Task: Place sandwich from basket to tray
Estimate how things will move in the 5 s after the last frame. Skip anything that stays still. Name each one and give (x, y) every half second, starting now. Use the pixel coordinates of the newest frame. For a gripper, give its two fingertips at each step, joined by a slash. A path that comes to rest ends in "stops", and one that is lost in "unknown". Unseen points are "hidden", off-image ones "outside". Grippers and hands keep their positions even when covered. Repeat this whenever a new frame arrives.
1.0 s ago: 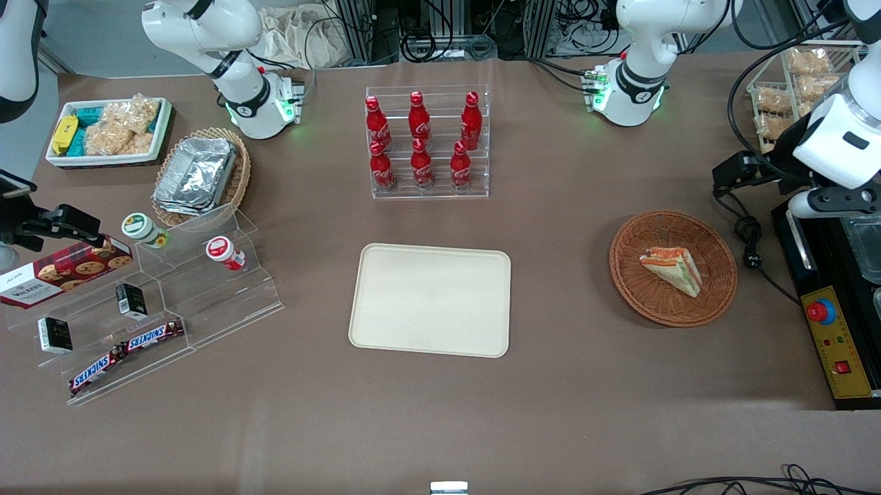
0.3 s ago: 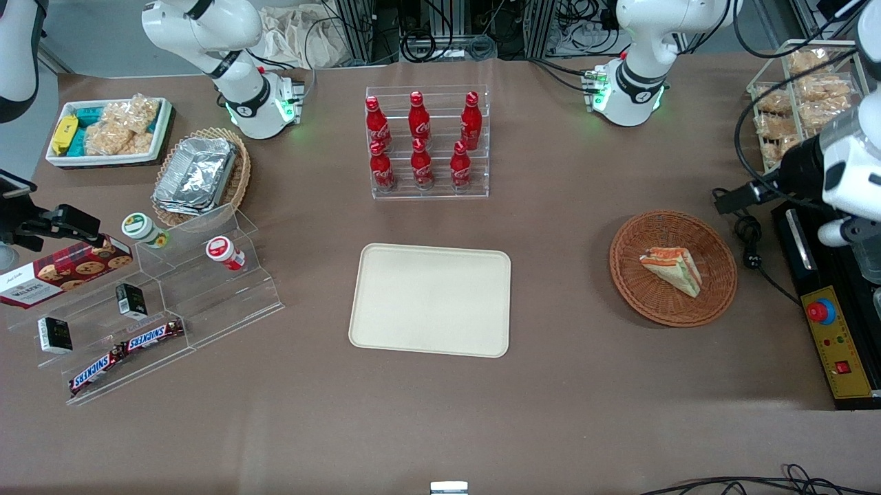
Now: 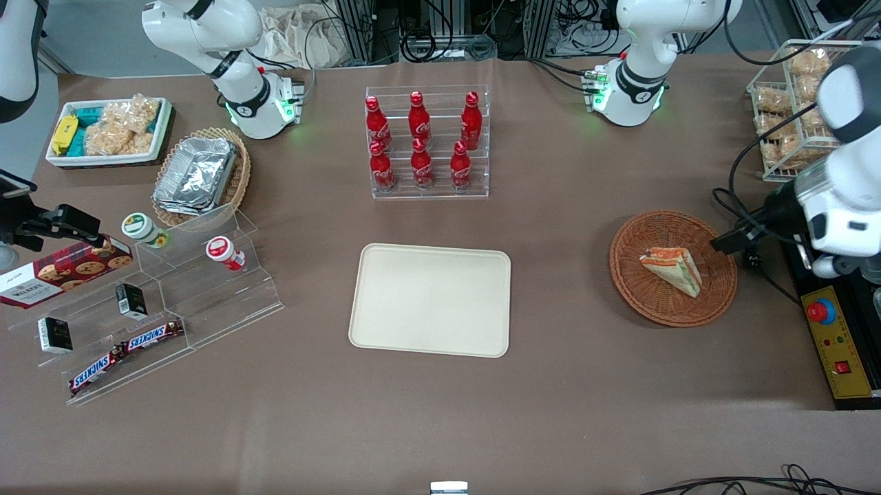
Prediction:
wrapped triangular sandwich: (673, 268) (673, 268) (673, 268) (673, 268) (674, 265) (638, 268) (577, 281) (515, 295) (486, 301) stops
gripper: (720, 252)/(753, 225) (678, 271)/(697, 240) (672, 279)/(688, 247) (673, 279)/(681, 260) (693, 271)/(697, 262) (610, 256)/(617, 251) (513, 264)/(521, 263) (484, 287)/(491, 288) (471, 298)/(503, 299) (507, 294)/(550, 287) (587, 280)/(636, 268)

